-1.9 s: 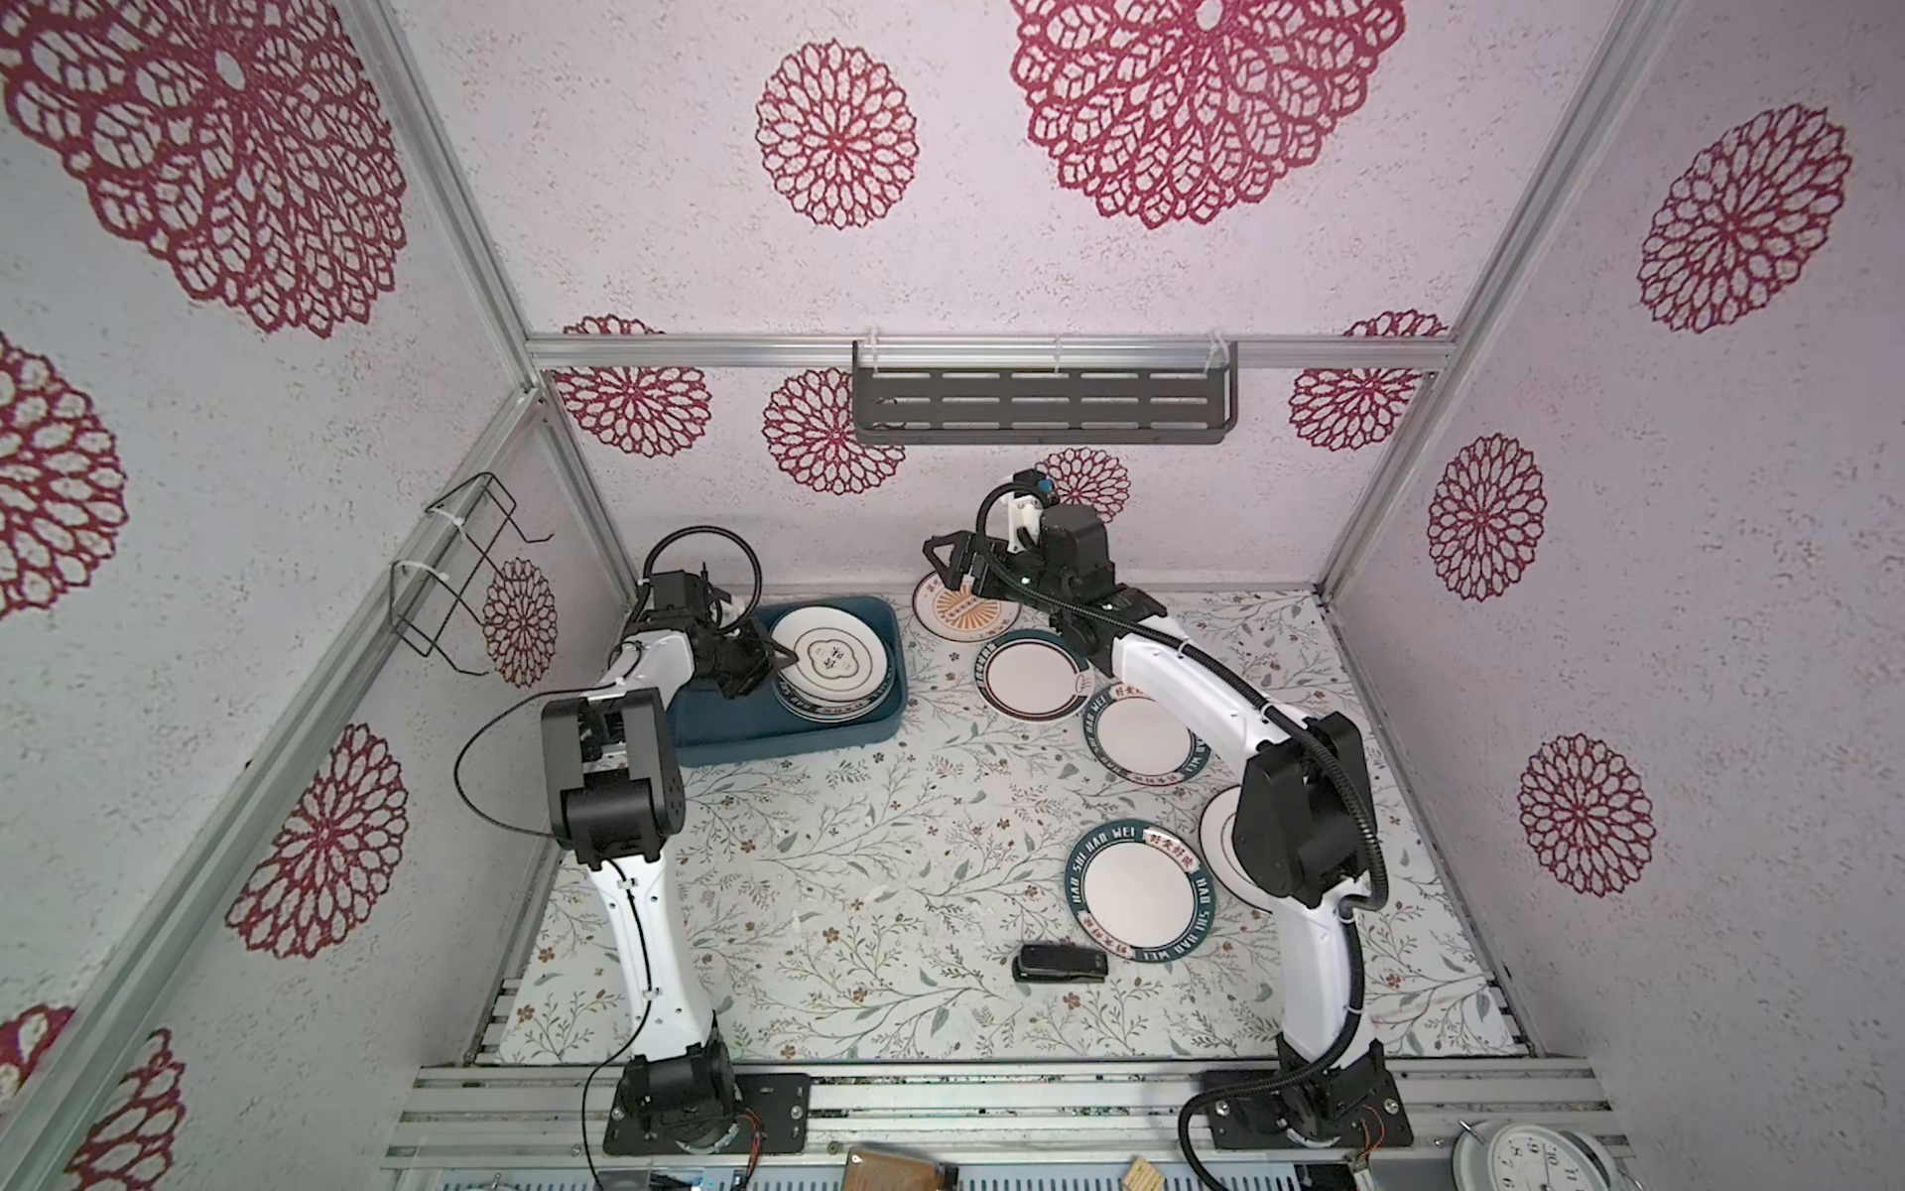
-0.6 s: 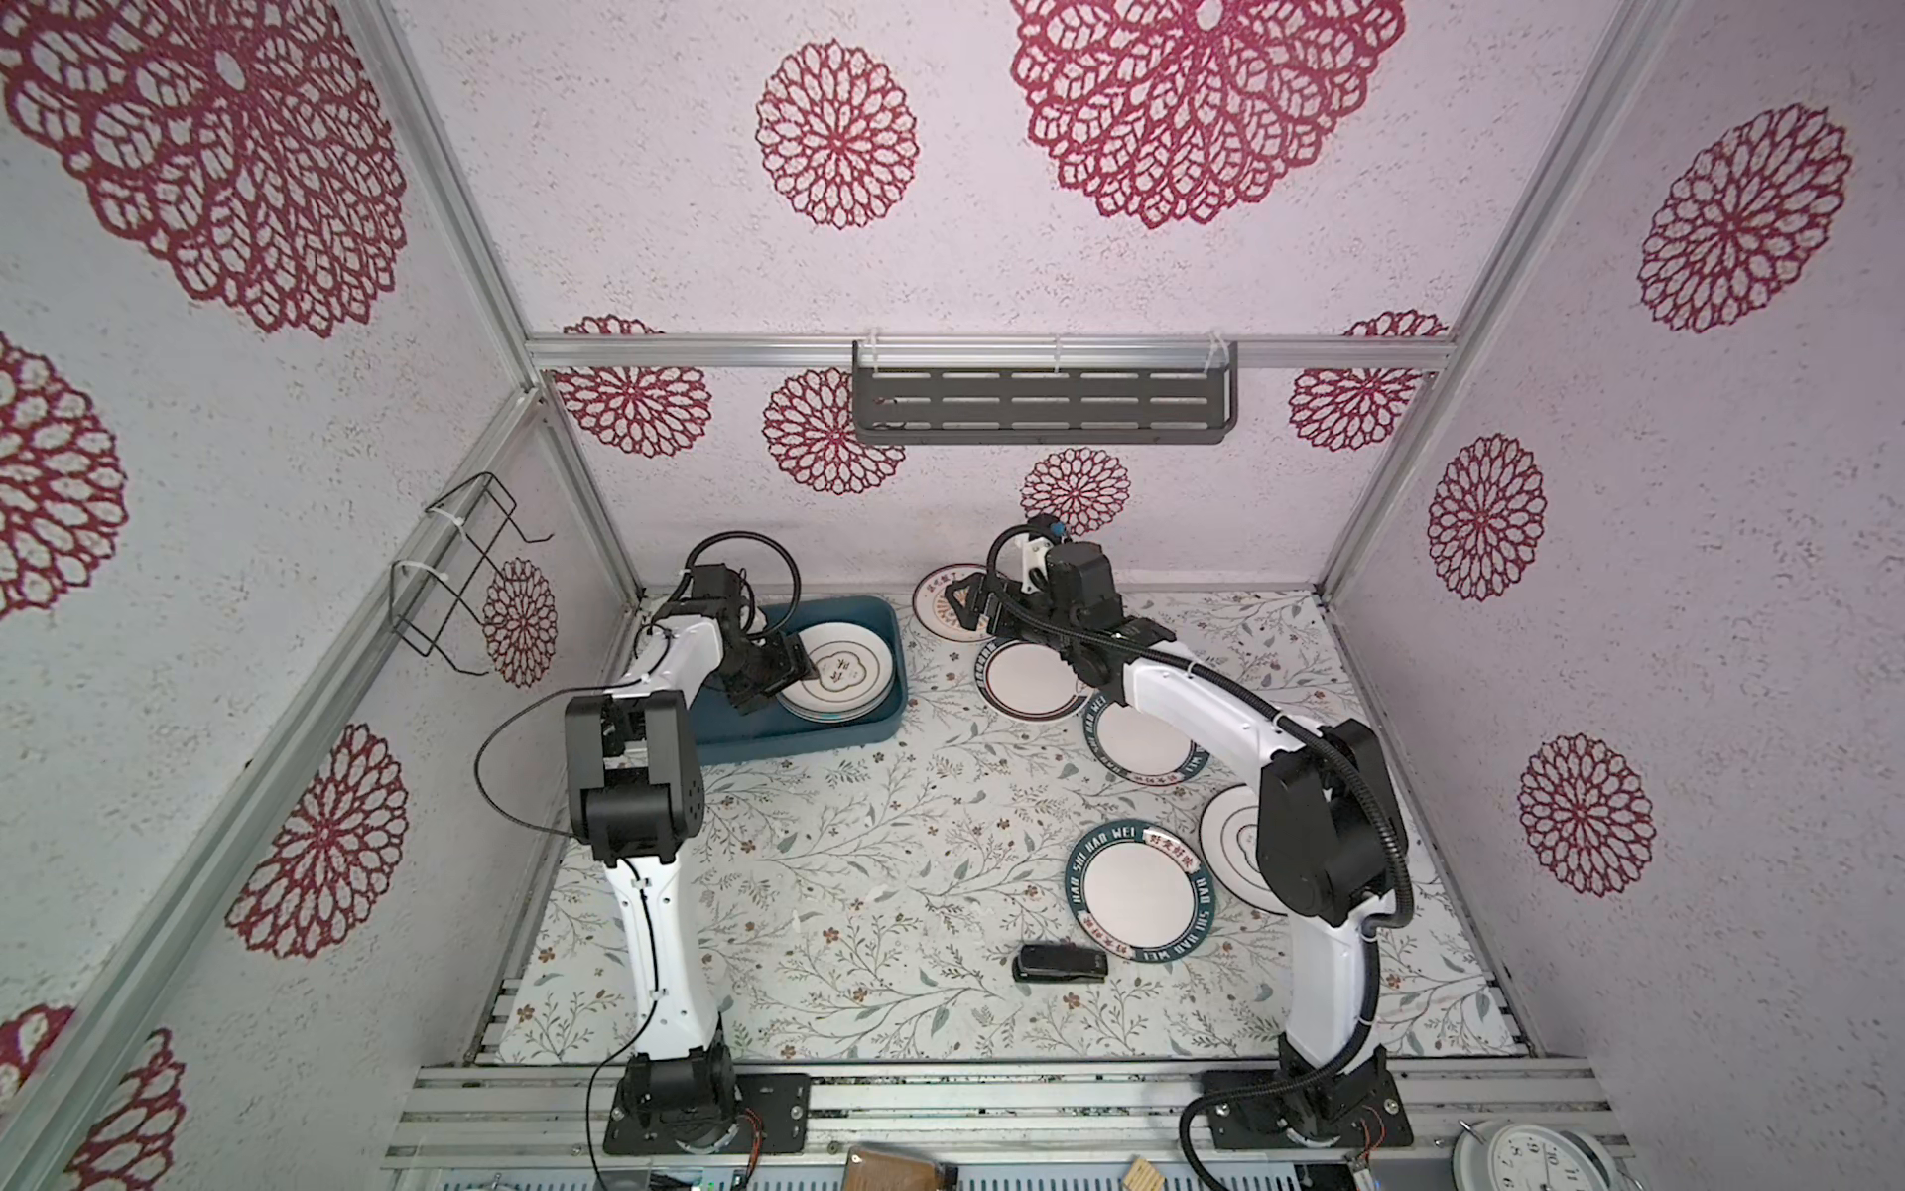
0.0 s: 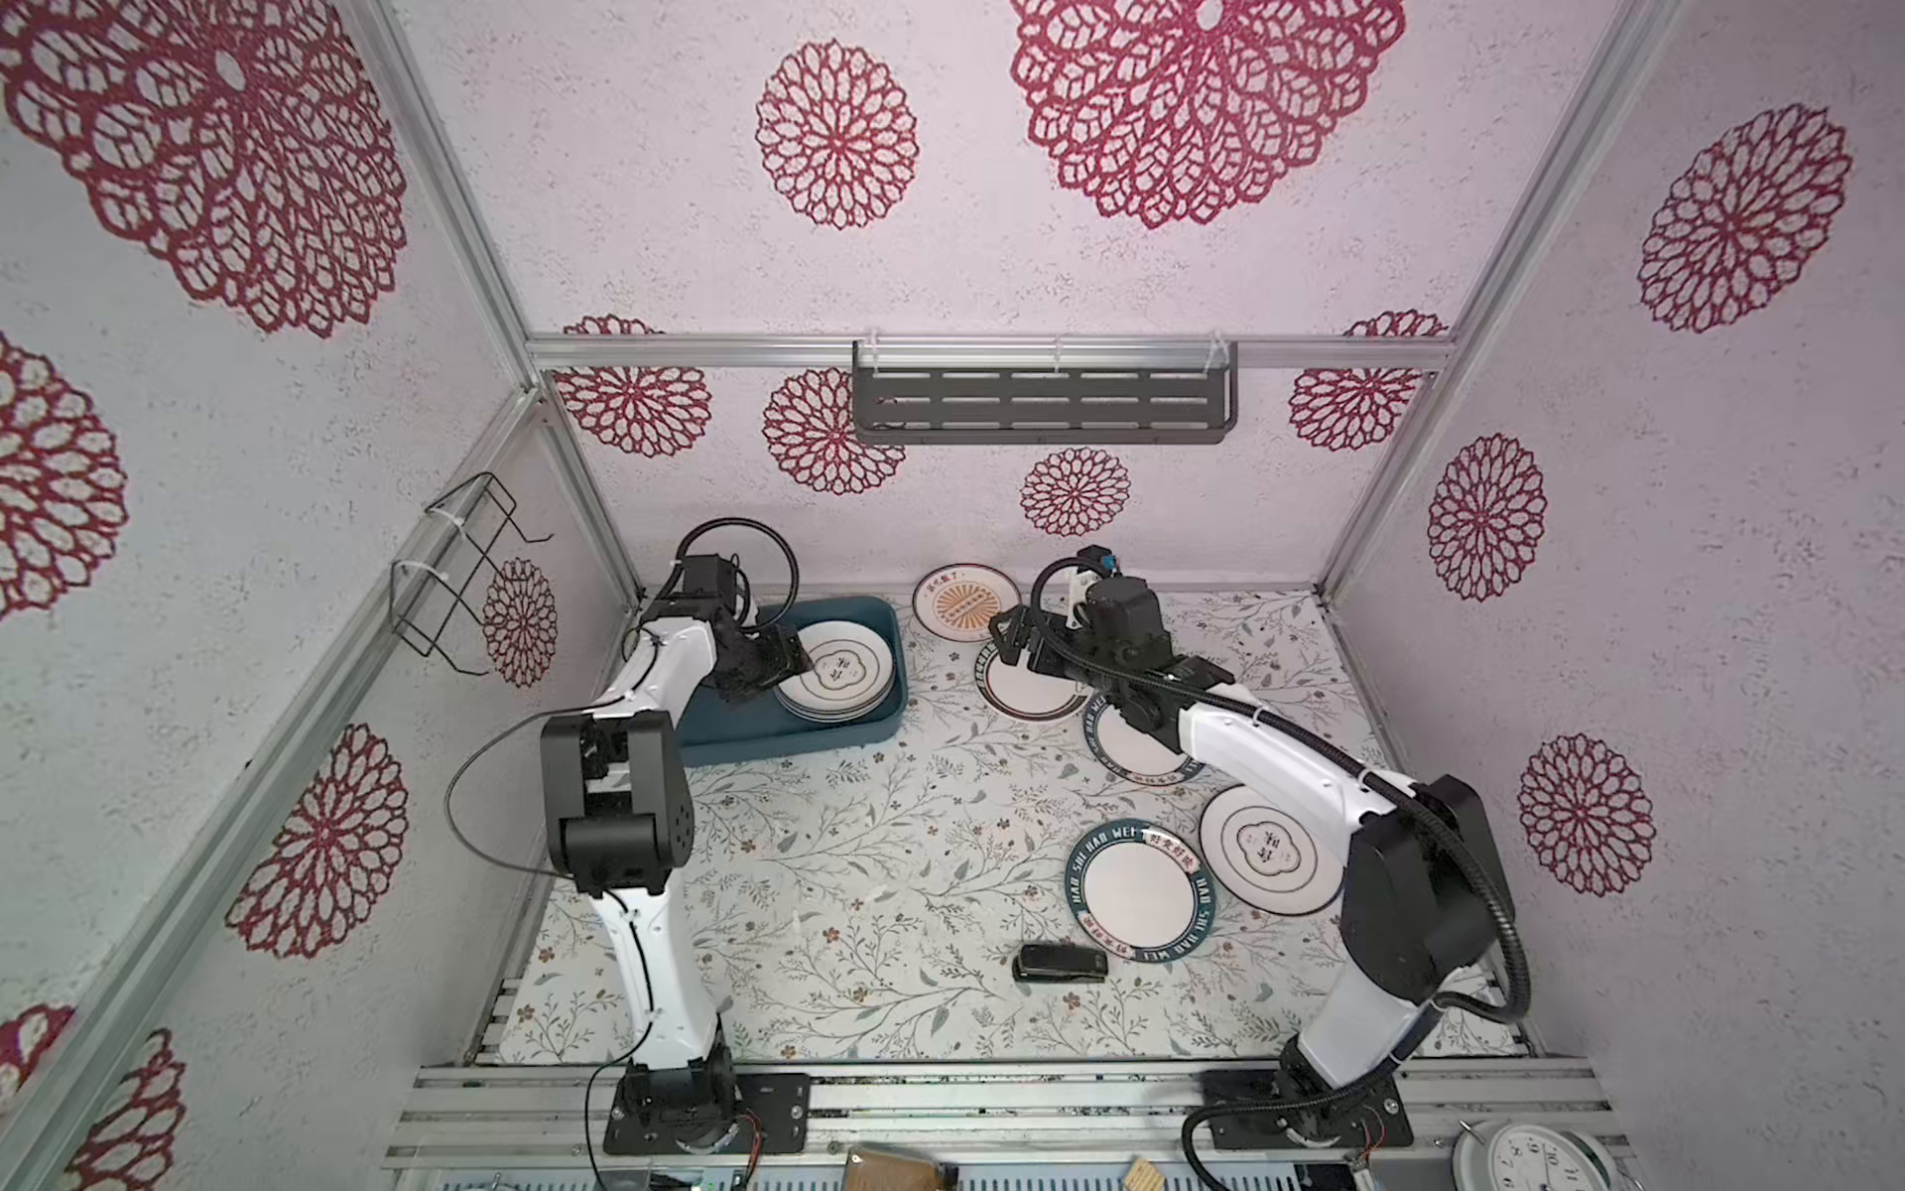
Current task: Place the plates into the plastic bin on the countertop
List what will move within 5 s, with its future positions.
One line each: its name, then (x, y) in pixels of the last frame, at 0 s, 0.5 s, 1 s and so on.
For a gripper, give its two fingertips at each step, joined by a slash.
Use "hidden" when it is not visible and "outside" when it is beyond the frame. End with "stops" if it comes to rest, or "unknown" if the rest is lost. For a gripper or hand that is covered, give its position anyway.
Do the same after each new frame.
plate with lettered green rim: (1140, 890) (1140, 890) (1140, 890) (1127, 880) (1104, 863) (1063, 840) (1036, 830) (1025, 822) (1012, 796) (971, 736) (877, 658)
robot's left gripper: (767, 690)/(813, 665) (858, 660)/(922, 649) (960, 718)/(1023, 730) (976, 728)/(1038, 747) (984, 742)/(1046, 759) (962, 780)/(1019, 783) (964, 813)/(1014, 811) (977, 813)/(1000, 809) (985, 780)/(989, 778) (937, 706)/(940, 704) (820, 641)/(823, 638)
robot's right gripper: (992, 619)/(1048, 631) (1064, 708)/(1124, 738) (1132, 807)/(1193, 856) (1159, 862)/(1217, 920) (1127, 850)/(1178, 902) (1065, 813)/(1120, 849) (1036, 804)/(1089, 835) (1022, 810)/(1077, 836) (1013, 808)/(1070, 831) (1029, 732)/(1085, 758) (986, 584)/(1039, 601)

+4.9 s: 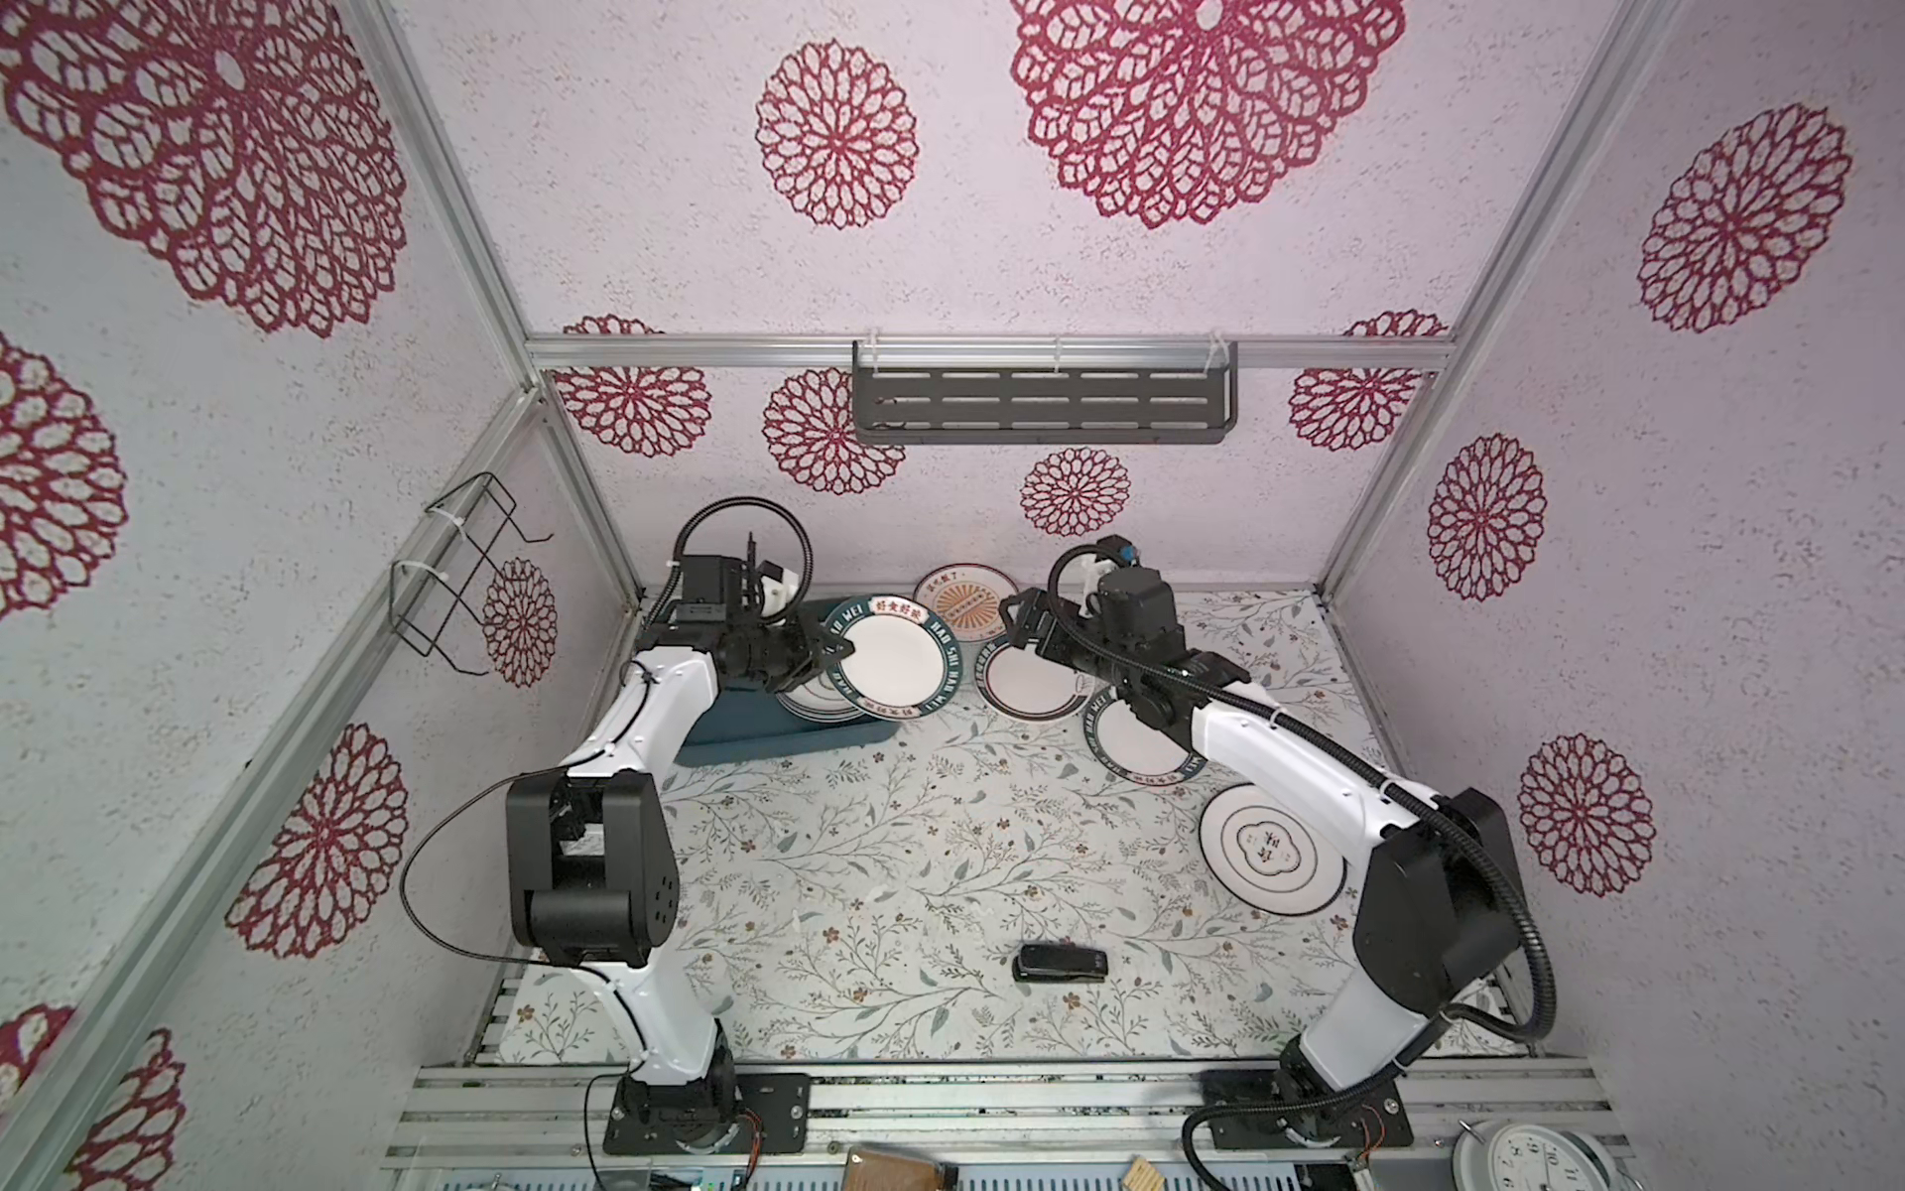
plate with lettered green rim: (890, 655) (841, 664) (825, 658) (832, 658) (831, 668) (830, 670) (830, 670) hidden hidden (830, 670) (830, 670)
robot's left gripper: (849, 651)/(852, 648) (786, 652)/(789, 648) (786, 657)/(789, 653) (798, 659)/(802, 654) (785, 677)/(814, 637) (752, 674)/(795, 630) (797, 681)/(850, 643) (892, 648)/(959, 623) (954, 647)/(1014, 623) (1023, 681)/(1089, 686) (1024, 689)/(1089, 698)
robot's right gripper: (1000, 603)/(1055, 623) (963, 567)/(1015, 582) (962, 570)/(1016, 584) (975, 585)/(1033, 598) (993, 604)/(1053, 617) (1035, 638)/(1098, 657) (1086, 669)/(1150, 700) (1160, 670)/(1221, 713) (1310, 712)/(1354, 774) (1320, 760)/(1360, 822) (1311, 768)/(1358, 823)

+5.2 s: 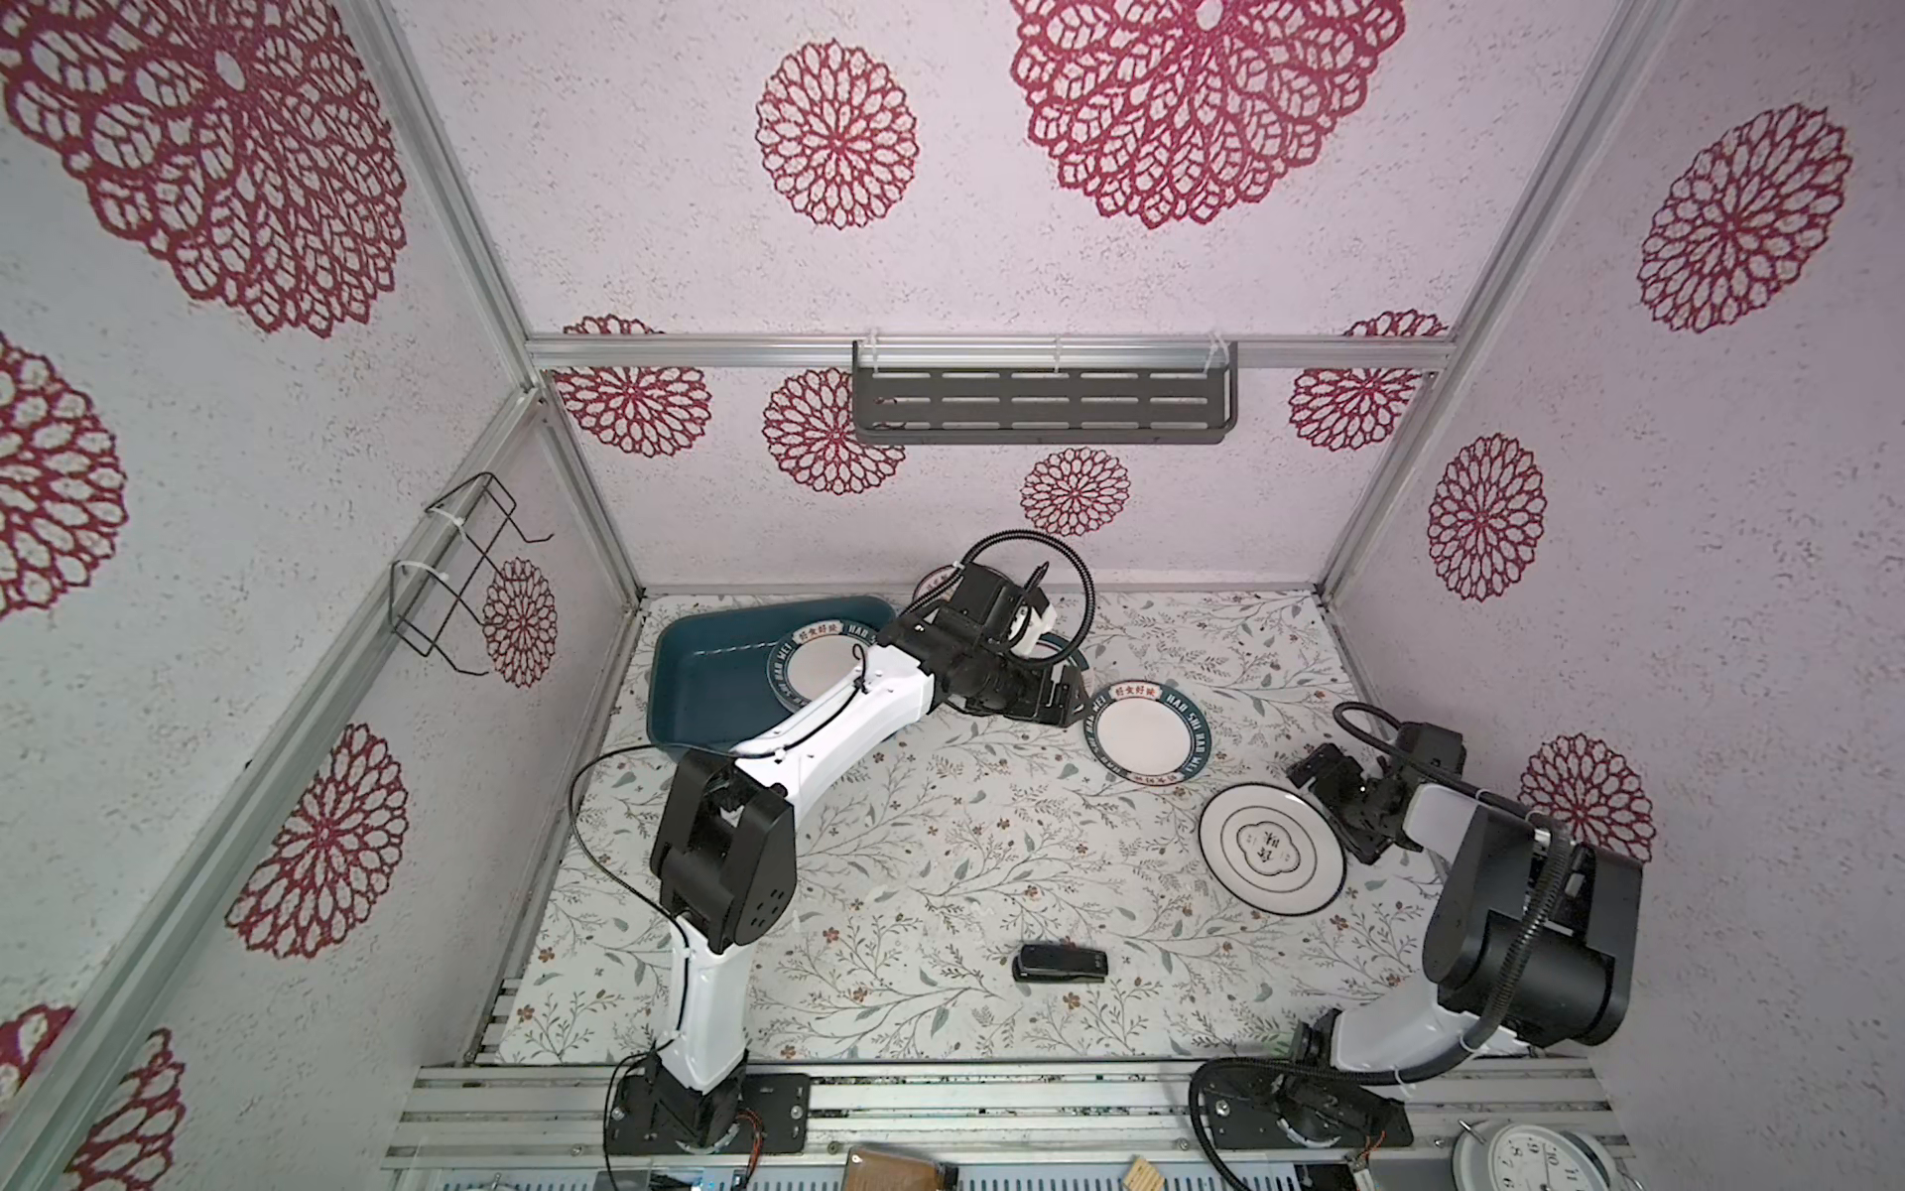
white plate with black ring: (1271, 849) (1200, 866) (1191, 869) (1142, 860) (1093, 850) (1049, 833) (1024, 782) (999, 731) (956, 675) (857, 616) (839, 640)
robot's left gripper: (1026, 702)/(1088, 709) (1011, 744)/(1070, 744) (1010, 777)/(1065, 780) (998, 776)/(1051, 773) (966, 792)/(1014, 780) (981, 823)/(1022, 814) (988, 822)/(1001, 820) (960, 768)/(965, 767) (906, 678)/(909, 676) (806, 623)/(809, 620) (794, 651)/(797, 648)
robot's right gripper: (1295, 761)/(1341, 812) (1213, 776)/(1262, 822) (1218, 822)/(1269, 876) (1150, 791)/(1196, 839) (1077, 788)/(1126, 830) (1072, 809)/(1123, 850) (1046, 802)/(1097, 839) (1060, 762)/(1112, 798) (1083, 675)/(1139, 709) (997, 588)/(1050, 612) (998, 553)/(1047, 577)

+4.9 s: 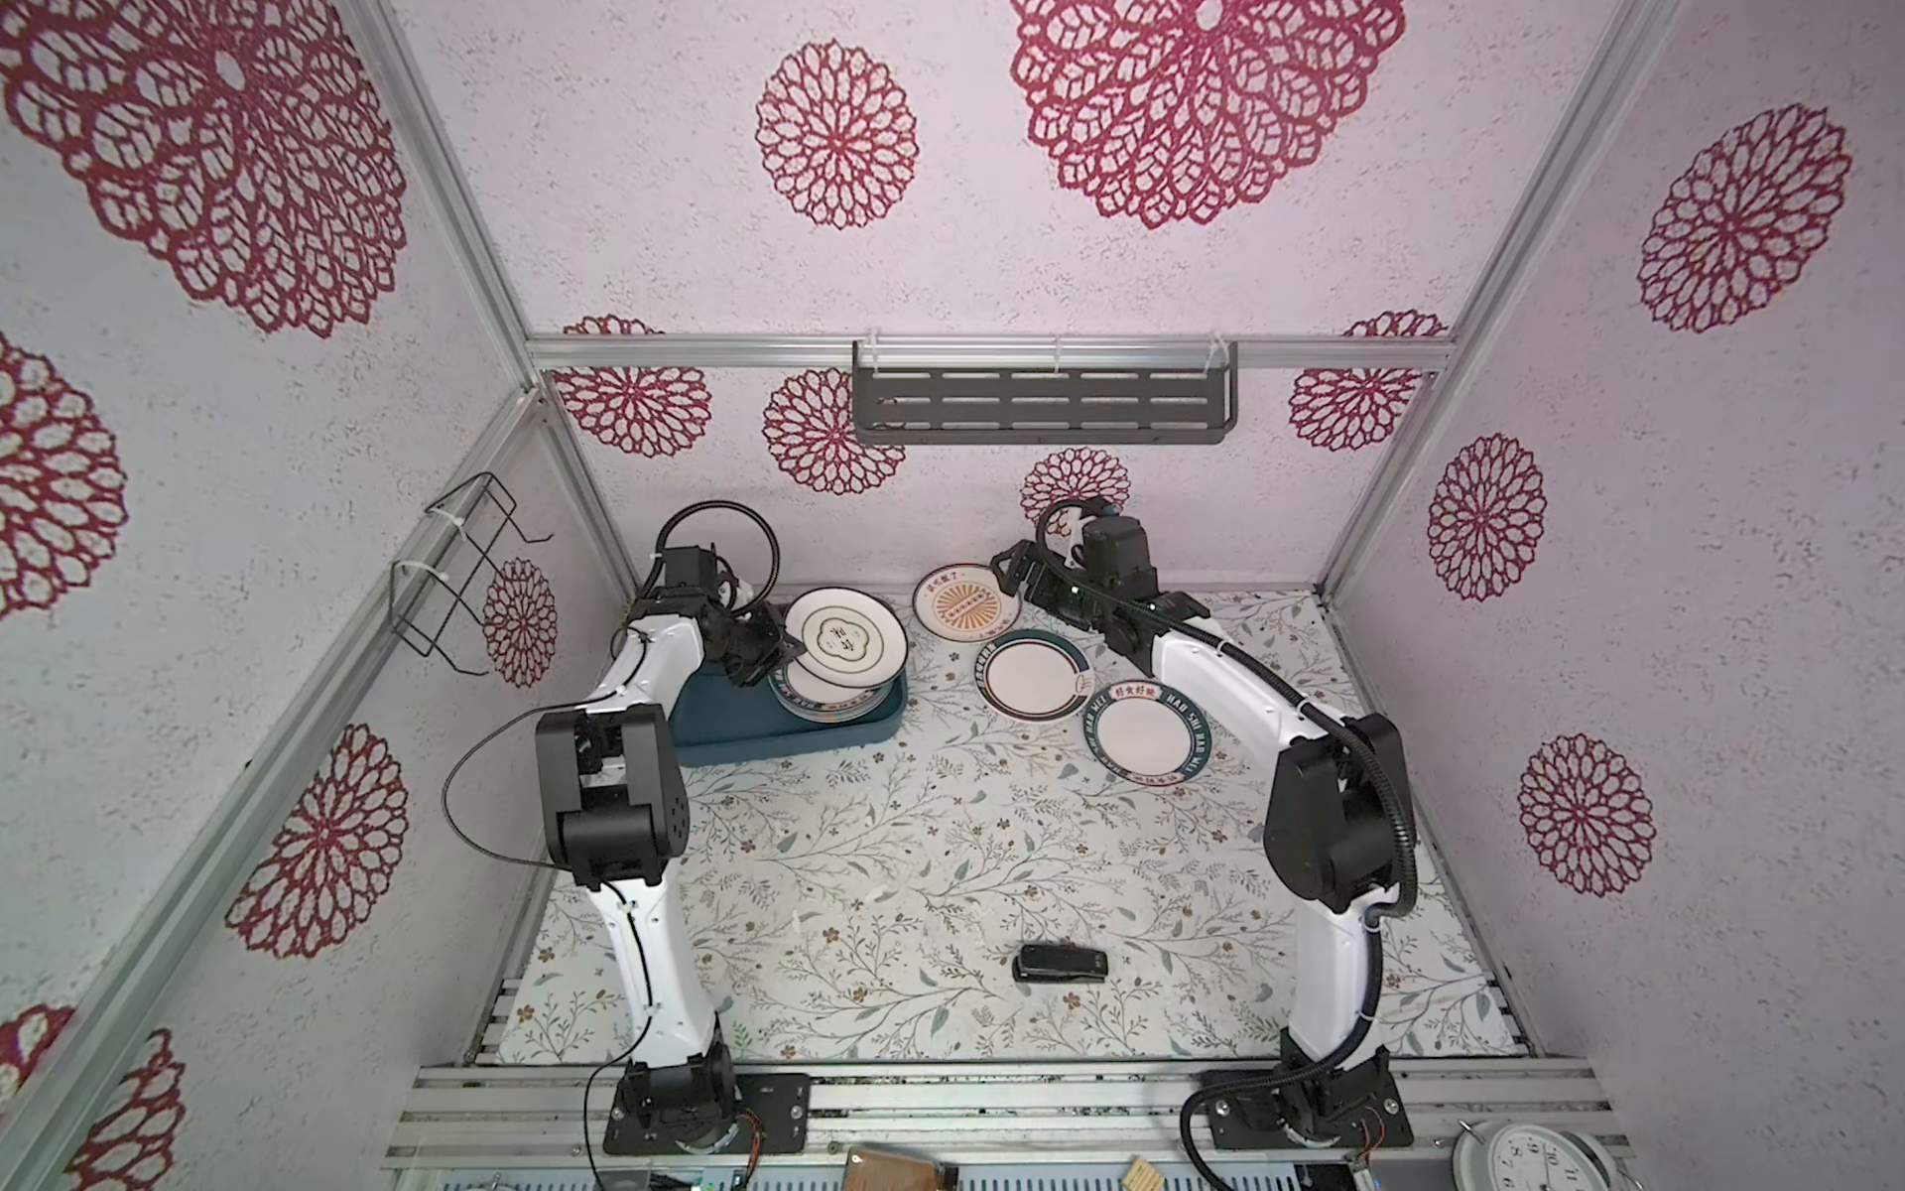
plate with lettered green rim: (1146, 732) (1146, 732) (1146, 732) (1146, 732) (1146, 732) (1146, 732) (1146, 732) (1146, 732) (1142, 737) (1118, 759) (1072, 794)
robot's left gripper: (799, 650)/(802, 647) (788, 665)/(790, 662) (777, 675)/(800, 645) (749, 680)/(790, 641) (780, 665)/(829, 635) (895, 675)/(949, 664) (922, 694)/(978, 690) (919, 658)/(979, 652) (911, 663)/(973, 656) (905, 707)/(966, 699) (925, 779)/(983, 773)
robot's right gripper: (995, 557)/(1044, 581) (1009, 549)/(1056, 575) (1019, 560)/(1067, 588) (1049, 595)/(1099, 626) (1097, 669)/(1148, 710) (1136, 717)/(1188, 764) (1142, 701)/(1194, 746) (1152, 648)/(1205, 683) (1149, 656)/(1199, 687) (1099, 683)/(1149, 708) (1071, 744)/(1124, 774)

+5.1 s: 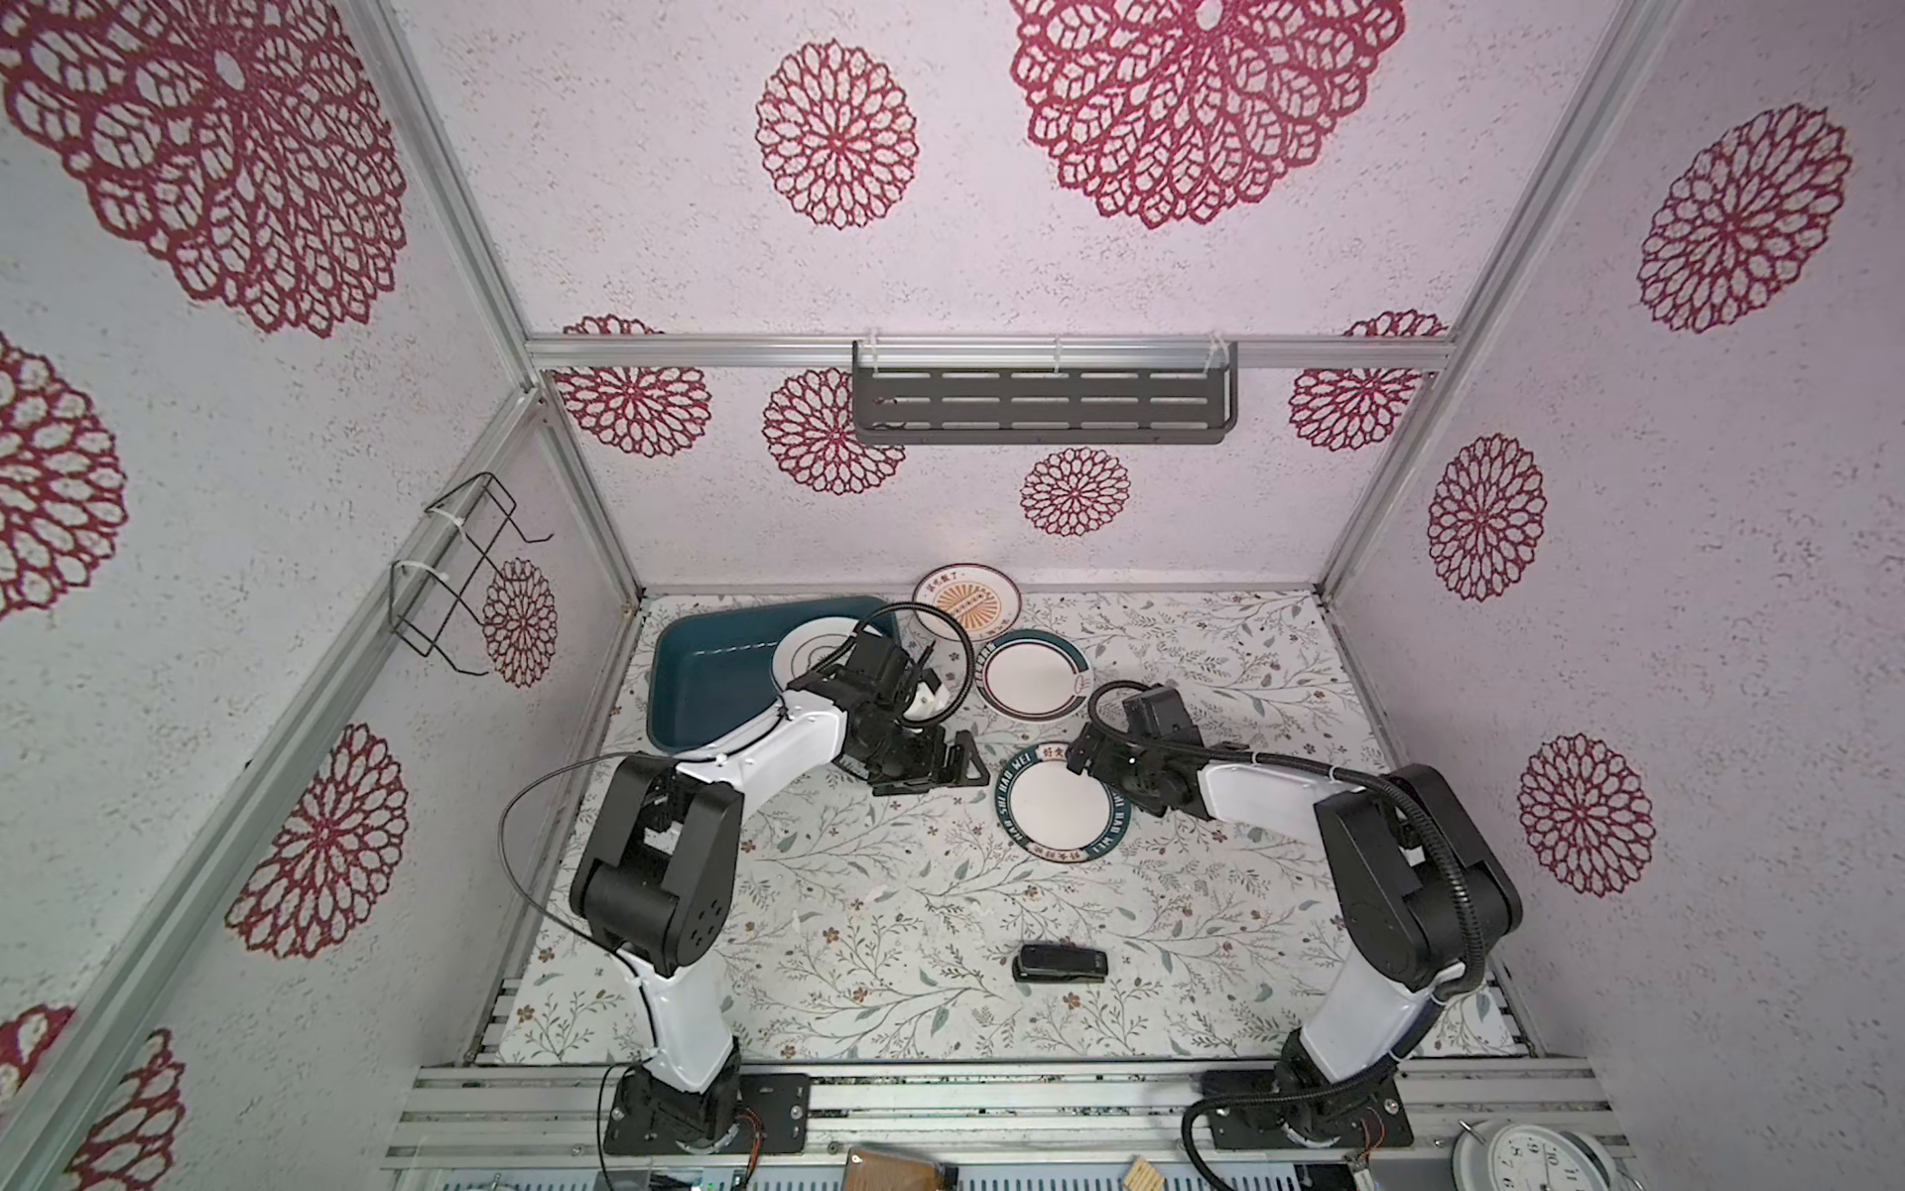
plate with lettered green rim: (1063, 801) (1038, 804) (1036, 799) (1031, 786) (1007, 752) (925, 700) (842, 649) (833, 643) (828, 640) (828, 653) (830, 662)
robot's left gripper: (930, 788)/(988, 780) (954, 798)/(1002, 781) (981, 791)/(1009, 780) (990, 772)/(994, 771) (965, 728)/(969, 726) (889, 684)/(893, 681) (800, 652)/(803, 648) (794, 652)/(797, 648) (789, 654)/(791, 651) (789, 662)/(796, 652) (780, 679)/(808, 646)
robot's right gripper: (1066, 747)/(1119, 778) (1042, 768)/(1096, 797) (1032, 774)/(1086, 799) (1034, 775)/(1089, 799) (1064, 721)/(1124, 747) (1065, 683)/(1127, 704) (1000, 587)/(1057, 602) (979, 586)/(1034, 598) (1012, 577)/(1068, 593) (1047, 598)/(1101, 625) (1061, 638)/(1114, 667)

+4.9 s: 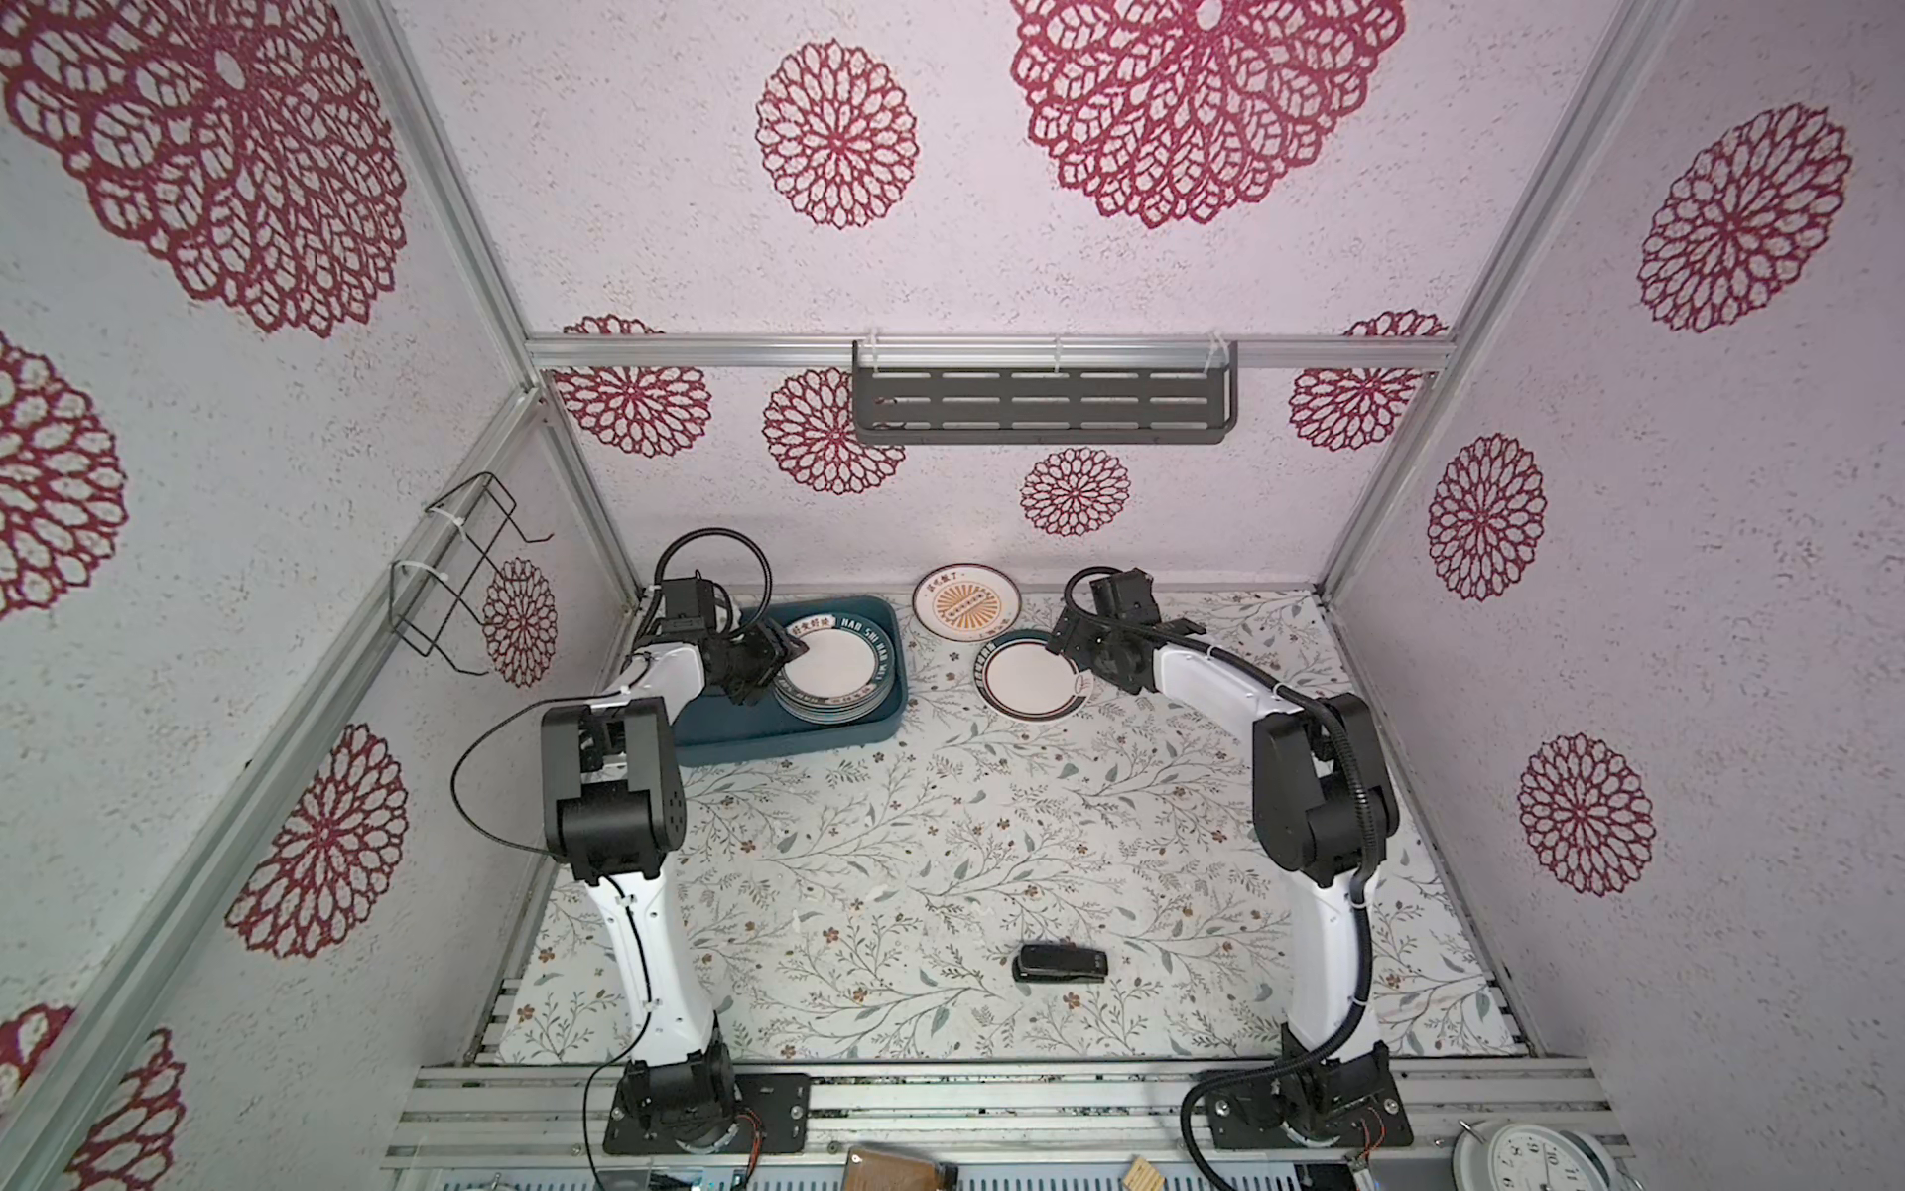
green and red rimmed plate: (1030, 673) (1030, 673) (1030, 673) (1027, 672) (1012, 667) (1039, 706) (1029, 708) (1007, 665) (974, 651) (945, 639) (875, 634)
robot's left gripper: (782, 678)/(807, 648) (758, 684)/(802, 649) (742, 657)/(792, 622) (751, 649)/(798, 614) (755, 645)/(802, 608) (798, 667)/(844, 632) (875, 711)/(917, 682) (901, 695)/(933, 668) (922, 664)/(930, 656) (897, 647)/(899, 644) (802, 651)/(804, 648)
robot's right gripper: (1058, 627)/(1111, 656) (1064, 650)/(1117, 679) (1063, 663)/(1105, 687) (1071, 668)/(1087, 679) (1068, 676)/(1070, 678) (1090, 704)/(1090, 705) (1093, 710)/(1093, 710) (1070, 669)/(1070, 669) (1041, 659)/(1041, 659) (1023, 610)/(1050, 641) (1024, 583)/(1069, 619)

